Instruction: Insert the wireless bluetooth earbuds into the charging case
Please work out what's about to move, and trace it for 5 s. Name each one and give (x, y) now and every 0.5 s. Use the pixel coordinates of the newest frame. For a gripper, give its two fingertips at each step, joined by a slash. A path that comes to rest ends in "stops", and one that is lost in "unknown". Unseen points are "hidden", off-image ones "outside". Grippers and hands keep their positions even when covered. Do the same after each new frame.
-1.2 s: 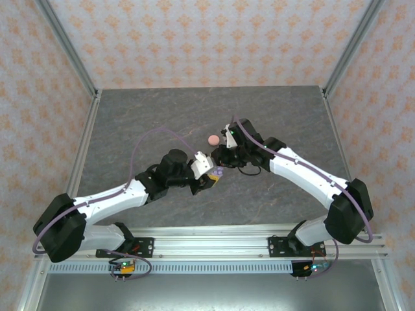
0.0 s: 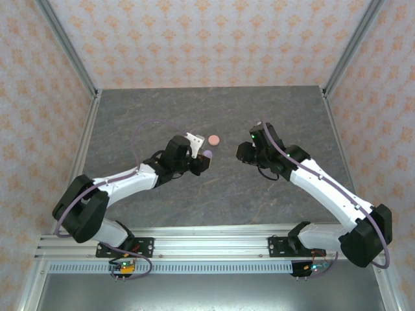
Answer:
purple round charging case: (207, 155) (209, 155) hidden hidden hidden (217, 168) stops
robot's left gripper: (206, 159)/(210, 160) (210, 159)/(213, 159) (214, 164)/(217, 164) (215, 167)/(218, 167) (212, 169)/(220, 169) (199, 162)/(209, 164) (166, 151)/(180, 153) (136, 142)/(157, 143) (117, 145)/(139, 141) (120, 147)/(142, 144) (124, 145)/(146, 143)
robot's right gripper: (240, 152)/(247, 153) (248, 154)/(255, 156) (248, 154)/(255, 157) (248, 154)/(255, 157) (248, 154)/(255, 157) (259, 155)/(267, 157) (280, 148)/(288, 151) (296, 141)/(306, 146) (303, 140)/(315, 147) (300, 143)/(314, 150) (294, 143)/(309, 149)

